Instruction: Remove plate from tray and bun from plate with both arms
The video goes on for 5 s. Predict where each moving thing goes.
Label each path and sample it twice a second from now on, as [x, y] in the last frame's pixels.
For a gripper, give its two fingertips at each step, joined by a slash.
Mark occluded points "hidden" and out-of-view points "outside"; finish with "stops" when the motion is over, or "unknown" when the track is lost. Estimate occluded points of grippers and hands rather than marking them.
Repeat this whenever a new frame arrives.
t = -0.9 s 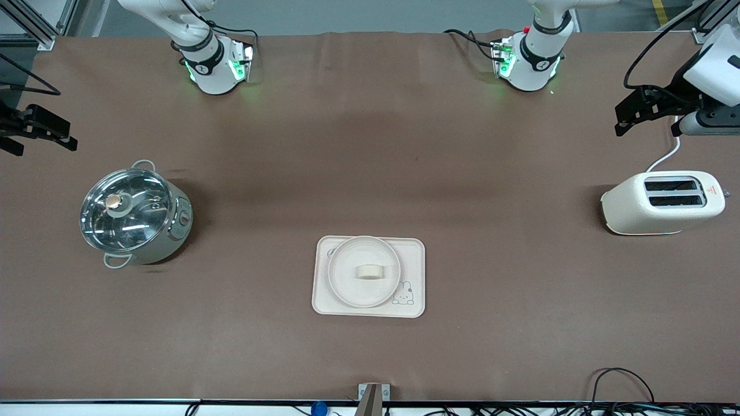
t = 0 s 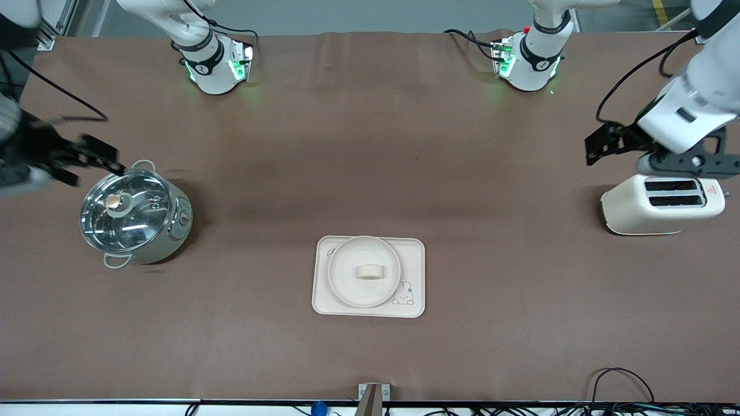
round cream plate: [364, 272] [364, 272] [364, 272] [365, 271] [367, 258] [372, 216] [371, 195] stops
small pale bun: [369, 272] [369, 272] [369, 272] [370, 269] [373, 252] [376, 210] [375, 188] [375, 188] hidden hidden hidden
robot's left gripper: [590, 161]/[639, 163] [567, 185]/[612, 185] [558, 198]/[602, 197] [555, 199]/[599, 198] [553, 199]/[596, 198] [530, 197]/[572, 195] [472, 205]/[508, 194] [415, 218]/[442, 199] [368, 211]/[389, 191] [367, 204]/[387, 185] [368, 198]/[381, 186]
robot's right gripper: [76, 180]/[120, 171] [226, 242]/[257, 238] [304, 261]/[330, 259] [326, 267]/[337, 267] [334, 268]/[335, 268] [338, 212]/[339, 212] [335, 200]/[340, 198] [309, 213]/[335, 206] [206, 217]/[236, 212] [83, 183]/[122, 182] [27, 156]/[75, 157]

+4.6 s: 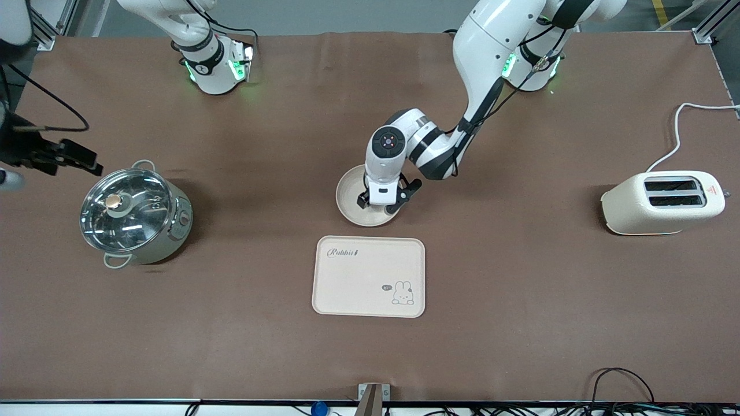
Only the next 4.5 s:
small pale bun: hidden hidden [400, 220] [460, 240] [506, 255] stops
robot's left gripper: [366, 203]/[386, 184] [369, 198]/[380, 187] [385, 219]/[395, 209] [482, 263]/[492, 251] [504, 266]/[518, 250] [508, 274]/[529, 253] [552, 256]/[588, 245] [620, 199]/[667, 198] [617, 147]/[669, 147] [617, 127]/[669, 127]
robot's right gripper: [60, 172]/[101, 173] [16, 155]/[67, 156] [12, 153]/[64, 154] [9, 154]/[62, 154] [30, 166]/[78, 164] [25, 168]/[72, 166] [15, 168]/[65, 167] outside/[49, 153] outside/[44, 144] [0, 143]/[54, 145]

